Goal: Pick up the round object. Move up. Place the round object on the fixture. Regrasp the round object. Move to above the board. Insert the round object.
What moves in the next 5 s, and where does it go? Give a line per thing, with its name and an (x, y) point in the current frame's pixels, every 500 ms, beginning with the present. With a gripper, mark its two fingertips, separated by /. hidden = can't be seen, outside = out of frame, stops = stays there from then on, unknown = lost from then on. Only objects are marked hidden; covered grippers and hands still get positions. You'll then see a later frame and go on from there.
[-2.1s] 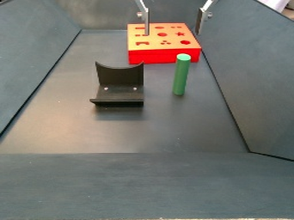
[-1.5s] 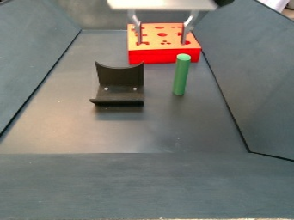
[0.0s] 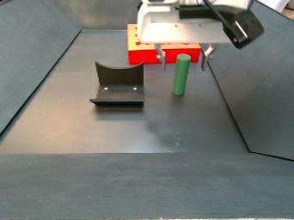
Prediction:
green cylinder: (181, 74) (185, 74) (186, 72) (185, 69) (185, 64) (187, 51) (184, 36) (178, 20) (171, 13) (163, 11) (151, 14)
gripper: (165, 68)/(199, 68) (178, 73)/(193, 74) (177, 73)/(192, 74) (176, 70)/(191, 71) (177, 62)/(192, 63) (178, 49)/(194, 50) (180, 33)/(197, 34) (174, 16)/(191, 17) (162, 8)/(179, 9) (155, 7)/(172, 9) (146, 13)/(163, 15)

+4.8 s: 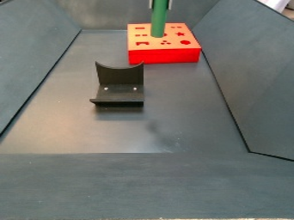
green cylinder: (159, 11) (140, 19) (127, 29) (121, 45) (116, 61) (114, 71) (114, 76) (114, 79) stops
gripper: (151, 7)/(168, 9) (132, 20)/(149, 21) (110, 21)/(128, 22) (108, 20)/(126, 21) (111, 50)/(127, 49) (111, 70)/(125, 69) (102, 76)/(134, 76) (97, 56)/(132, 56) (94, 33)/(131, 32) (97, 6)/(135, 4) (97, 8)/(135, 5)

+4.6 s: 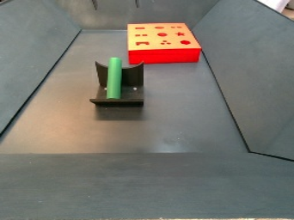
green cylinder: (114, 79) (114, 79) (114, 79) (114, 79) (114, 79) (114, 79) (114, 79) (114, 79) (114, 79) (114, 77) (115, 67)
gripper: (97, 7)/(135, 5) (97, 9)/(135, 5) (96, 10)/(136, 6) (97, 8)/(137, 6) (97, 7)/(138, 5) (98, 6)/(140, 3) (97, 9)/(139, 6) (102, 40)/(140, 38) (104, 62)/(139, 60) (104, 75)/(137, 73) (114, 74)/(129, 73)

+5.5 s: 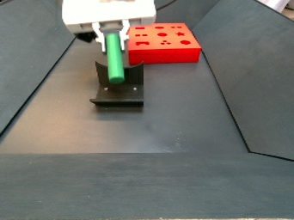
green cylinder: (115, 58) (108, 30) (100, 2) hidden hidden hidden hidden hidden hidden hidden (155, 0)
gripper: (107, 54)/(124, 52) (100, 28)/(119, 26) outside outside outside outside outside outside outside outside outside

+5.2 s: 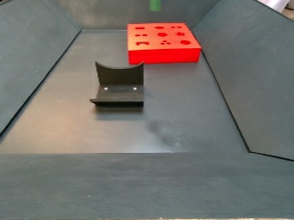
green cylinder: (155, 0) (159, 5) (162, 10) (163, 14) (164, 17) stops
gripper: outside (153, 0)/outside (157, 7)/(168, 6) (158, 9)/(169, 9) (159, 14)/(170, 13) stops

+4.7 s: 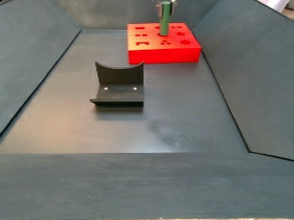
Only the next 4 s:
green cylinder: (165, 18) (165, 19) (164, 19) (164, 19) (166, 20) (167, 21) (166, 21) (164, 24) (164, 28)
gripper: (160, 15)/(170, 14) (160, 16)/(170, 15) (159, 16)/(170, 15) (160, 16)/(169, 15) (162, 16)/(171, 15) (164, 18)/(171, 17) (163, 18)/(170, 17) (162, 22)/(168, 19) (162, 26)/(168, 23)

